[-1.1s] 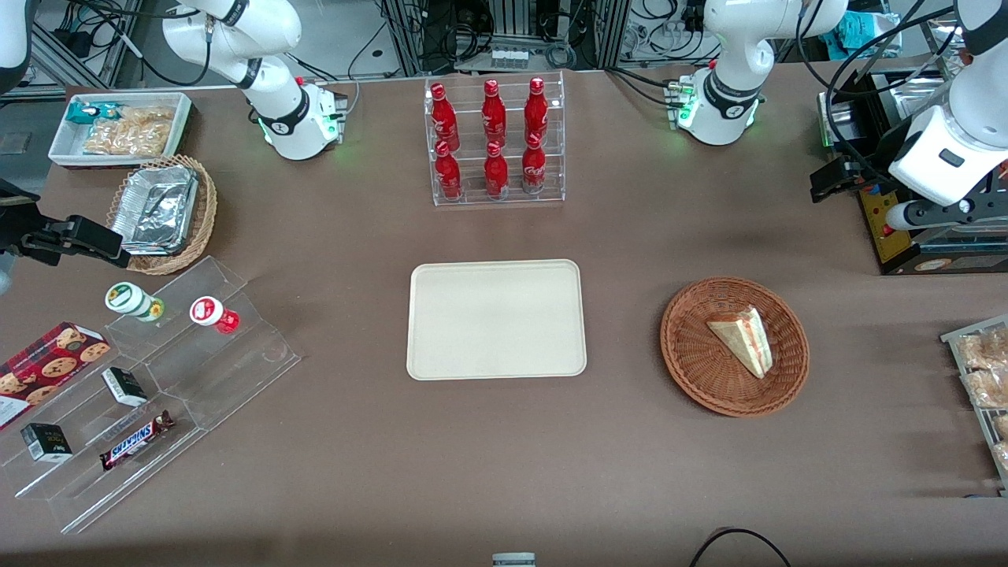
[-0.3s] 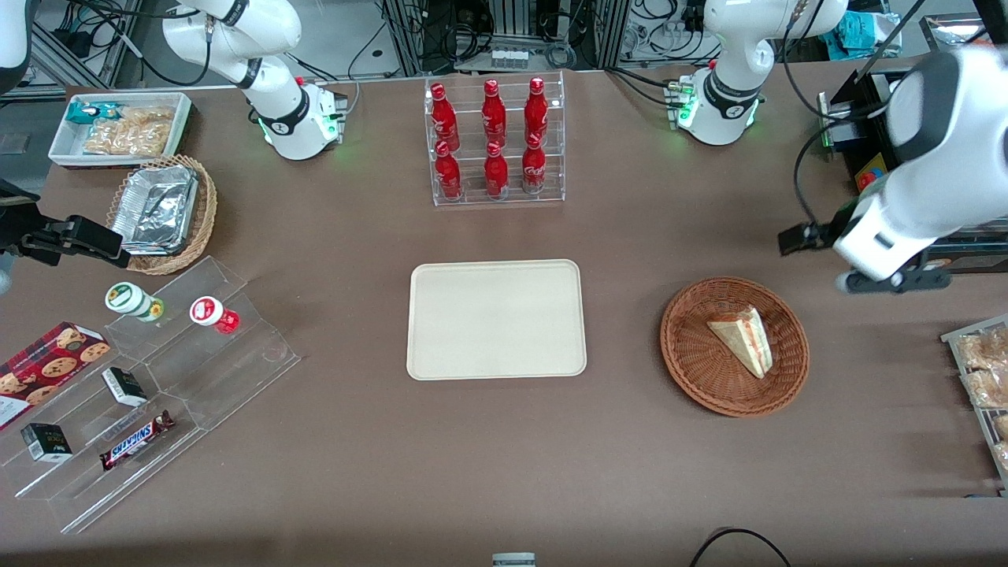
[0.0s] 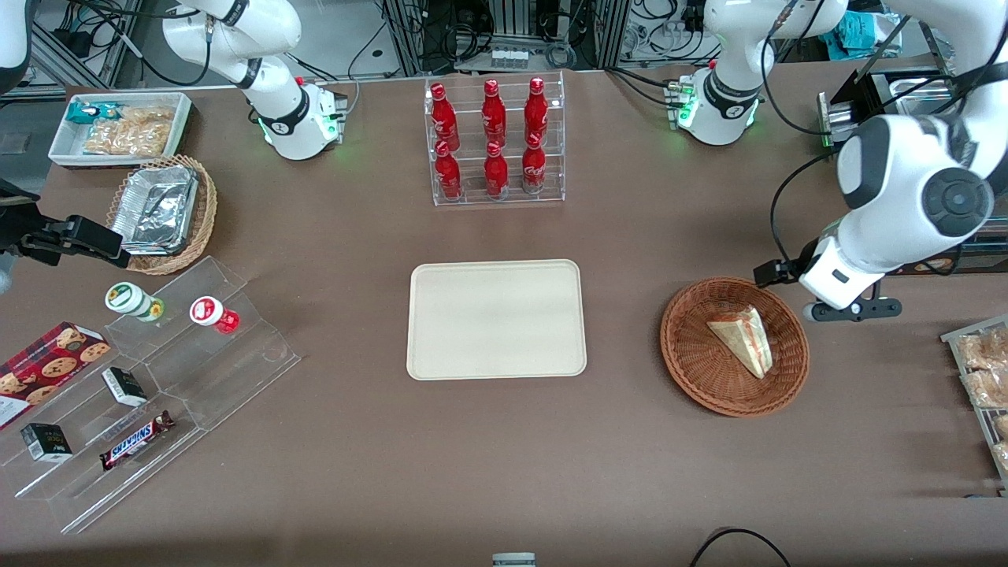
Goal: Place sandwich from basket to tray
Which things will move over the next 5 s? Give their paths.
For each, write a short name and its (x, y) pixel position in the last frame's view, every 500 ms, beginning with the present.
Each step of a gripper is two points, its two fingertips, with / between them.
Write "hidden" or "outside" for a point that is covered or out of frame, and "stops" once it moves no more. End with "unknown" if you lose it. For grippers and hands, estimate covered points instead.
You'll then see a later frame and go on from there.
triangular wrapped sandwich: (745, 339) (745, 339) (745, 339) (745, 339) (747, 337) (707, 332) (627, 325) (548, 318) (511, 312) (501, 314) (502, 317)
gripper: (761, 284)/(810, 280) (754, 310)/(789, 286) (748, 337)/(772, 304) (735, 346)/(762, 315) (735, 338)/(752, 319) (743, 328)/(749, 323) (634, 322)/(641, 320) (546, 299)/(553, 298) (512, 294)/(519, 293) (500, 298)/(508, 297) (490, 302)/(522, 297)

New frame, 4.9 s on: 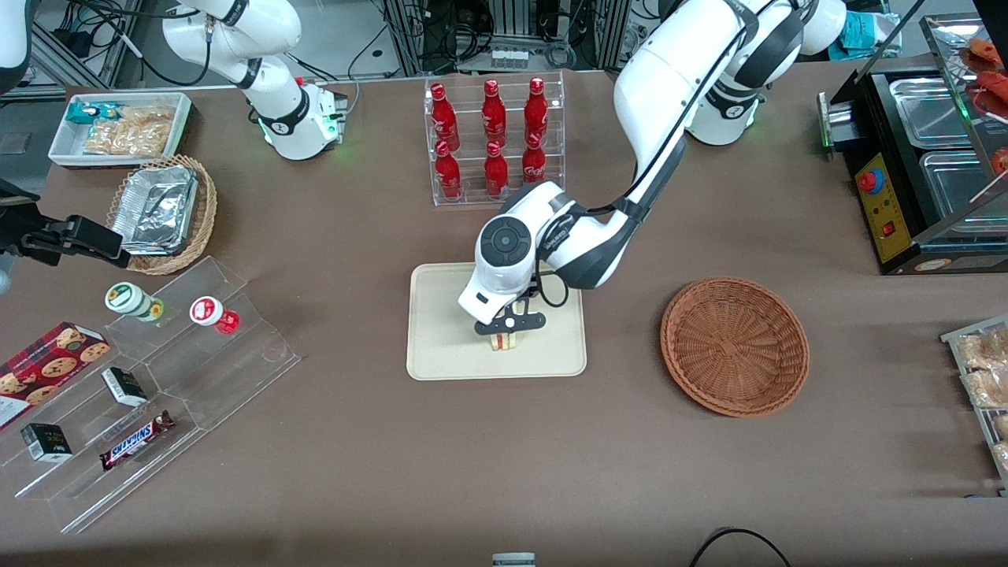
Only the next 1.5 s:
gripper: (491, 302)/(517, 299) (535, 312)/(581, 300) (659, 304)/(710, 292) (758, 263)/(815, 255)

